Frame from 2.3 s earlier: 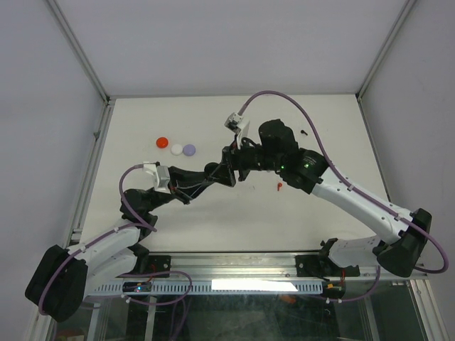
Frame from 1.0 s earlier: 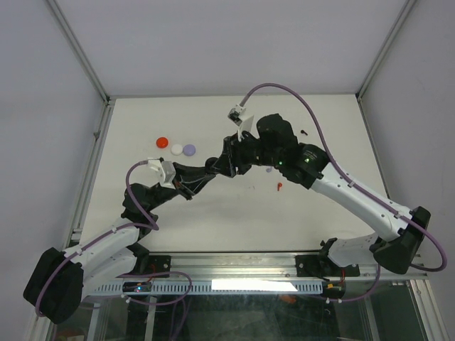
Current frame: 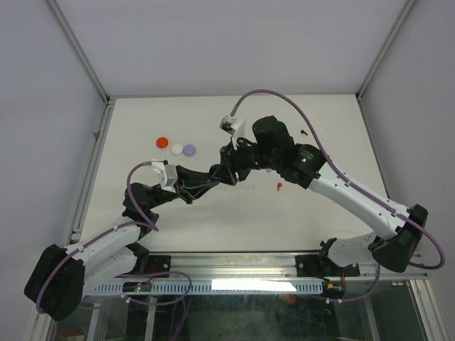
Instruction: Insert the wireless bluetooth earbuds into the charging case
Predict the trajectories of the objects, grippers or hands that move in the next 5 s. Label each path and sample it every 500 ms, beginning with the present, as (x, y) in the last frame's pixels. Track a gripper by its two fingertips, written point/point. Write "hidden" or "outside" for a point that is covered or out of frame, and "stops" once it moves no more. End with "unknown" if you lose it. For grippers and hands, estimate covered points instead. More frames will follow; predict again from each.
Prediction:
black charging case: (216, 171) (218, 176) (215, 170) (205, 157) (204, 156) (205, 158) (207, 161) (208, 162) (208, 161) (208, 156) (208, 152)
black earbud: (304, 132) (304, 132) hidden hidden hidden (304, 132) (304, 132) (304, 134) (304, 136) (302, 143) hidden
robot's left gripper: (217, 176)/(219, 181) (219, 181)/(220, 185) (216, 175)/(217, 179) (203, 163)/(206, 165) (201, 160)/(204, 163) (204, 164)/(206, 167) (205, 167)/(208, 169) (206, 167)/(208, 169) (206, 167)/(209, 169) (205, 162)/(208, 165) (206, 159)/(209, 162)
robot's right gripper: (212, 178)/(217, 171) (210, 184)/(215, 173) (212, 169)/(218, 157) (256, 130)/(268, 126) (294, 125)/(304, 124) (301, 125)/(309, 124) (299, 130)/(306, 129) (299, 132)/(305, 130) (301, 134)/(303, 133) (292, 140)/(295, 139) (269, 133)/(272, 132)

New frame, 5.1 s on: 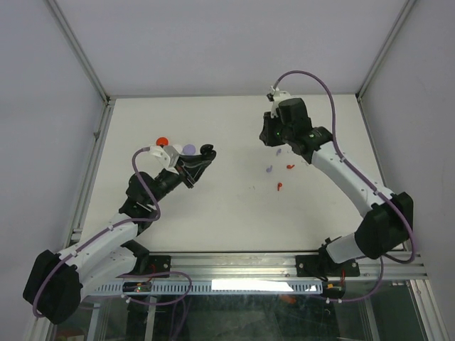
black charging case: (208, 151) (212, 151) (215, 152) (214, 152) (214, 151) (213, 151) (213, 154) (214, 158) (216, 161) (220, 165) (227, 168)
robot's left gripper: (207, 157)/(210, 160) (213, 155)/(215, 159) (215, 156)/(217, 160) (215, 156)/(217, 160) (214, 155)/(217, 159) (214, 155)/(216, 159) (214, 157)/(216, 161) (213, 160)/(215, 163) (216, 166)/(218, 170) (217, 167)/(219, 171) (223, 174)/(226, 175)
robot's right gripper: (262, 136)/(265, 135) (242, 132)/(244, 131) (222, 145)/(224, 143) (216, 149)/(218, 147) (213, 149)/(215, 148) (212, 151)/(214, 149) (213, 153)/(216, 151) (209, 147)/(224, 136) (209, 169)/(217, 155) (215, 171)/(219, 158) (233, 161)/(250, 153)

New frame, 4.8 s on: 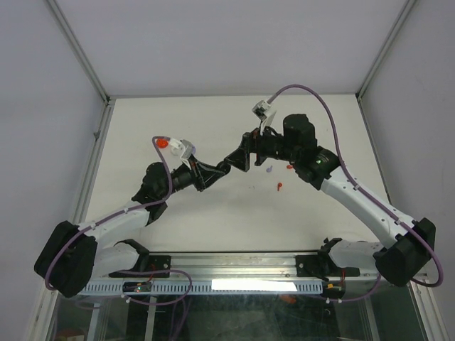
black charging case: (224, 168) (234, 169) stops
purple charging case: (189, 150) hidden (189, 150) hidden (189, 150) (189, 150) (192, 158) (193, 162) hidden hidden (189, 153)
robot's left gripper: (222, 170)/(224, 172) (232, 172)/(235, 172) (227, 173)/(236, 171) (200, 158)/(214, 156) (188, 134)/(203, 133) (190, 143)/(203, 142) (200, 153)/(211, 155) (192, 156)/(206, 157) (189, 163)/(203, 165) (188, 163)/(202, 165) (183, 152)/(198, 155)
robot's right gripper: (225, 159)/(238, 148) (243, 165)/(262, 157) (246, 165)/(267, 158) (247, 167)/(267, 160) stops

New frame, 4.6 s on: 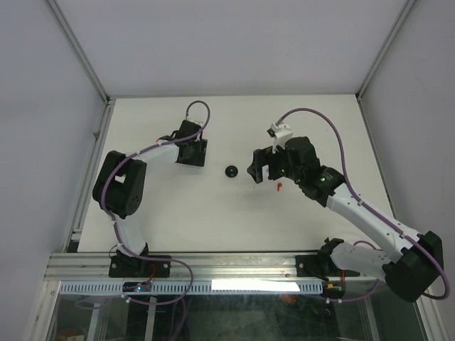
purple charging case: hidden (189, 152) (187, 151) hidden hidden hidden (216, 159) (218, 160) (221, 159) (223, 157) (219, 161)
robot's left gripper: (187, 162)/(201, 164) (183, 150)/(198, 153) (183, 153)/(196, 155) (188, 155)/(198, 157) (199, 149)/(209, 155) (204, 152)/(211, 165) (214, 153)/(218, 166) (218, 157)/(221, 171) (213, 149)/(221, 170) (210, 154)/(220, 168) (214, 159)/(217, 167)
robot's right gripper: (248, 169)/(269, 161) (248, 170)/(268, 161) (248, 170)/(268, 161) (247, 171)/(267, 162) (242, 172)/(261, 162) (238, 162)/(254, 154) (215, 165)/(227, 157) (214, 165)/(219, 162) (219, 162)/(222, 161) (222, 158)/(225, 156) (218, 162)/(220, 160)

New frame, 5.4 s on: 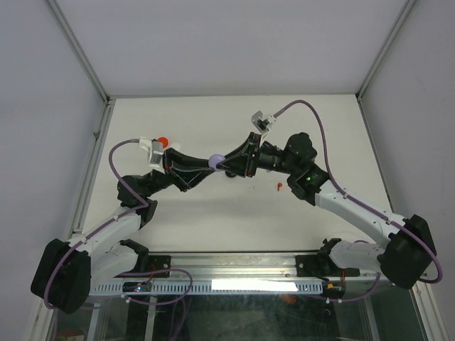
purple charging case: (217, 163) (216, 170) (217, 171) (218, 148) (218, 142) (217, 144) (217, 147) (219, 146) (227, 142) (229, 148) (226, 155)
robot's left gripper: (213, 163)/(214, 168) (215, 167)/(215, 175) (215, 166)/(216, 169) (214, 144)/(216, 145) (215, 140)/(218, 139) (213, 141)/(216, 139) (213, 146)/(216, 144) (202, 143)/(212, 135) (198, 147)/(209, 148) (209, 146)/(214, 154) (221, 153)/(221, 160)
robot's right gripper: (216, 165)/(217, 162) (215, 173)/(215, 170) (215, 176)/(216, 168) (220, 172)/(229, 149) (221, 163)/(231, 141) (214, 155)/(220, 143) (214, 150)/(217, 144) (215, 150)/(217, 148) (229, 139)/(232, 136) (228, 150)/(229, 147) (226, 155)/(226, 152)

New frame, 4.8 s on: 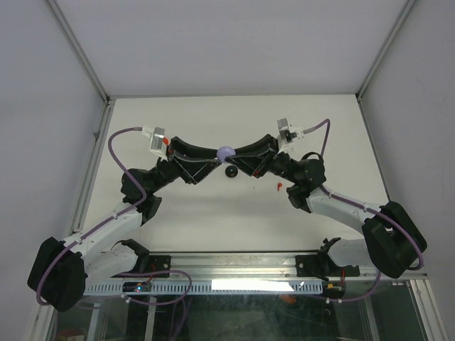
purple charging case: (226, 154) (226, 156) (225, 162) (225, 163) (225, 165) (226, 164) (226, 163) (227, 163) (226, 171) (224, 168) (222, 166)
robot's left gripper: (219, 151)/(221, 160) (222, 157)/(222, 158) (220, 157)/(222, 163) (221, 155)/(224, 164) (218, 155)/(221, 163) (216, 153)/(220, 160) (216, 151)/(219, 159) (216, 149)/(219, 156) (208, 147)/(214, 150) (213, 152)/(215, 163) (221, 163)/(221, 167)
robot's right gripper: (226, 154)/(226, 151) (226, 157)/(226, 154) (224, 162)/(224, 159) (222, 167)/(222, 163) (225, 166)/(224, 163) (226, 166)/(225, 163) (227, 166)/(226, 163) (227, 165)/(226, 162) (227, 171)/(226, 167) (224, 168)/(224, 164) (222, 167)/(221, 164)

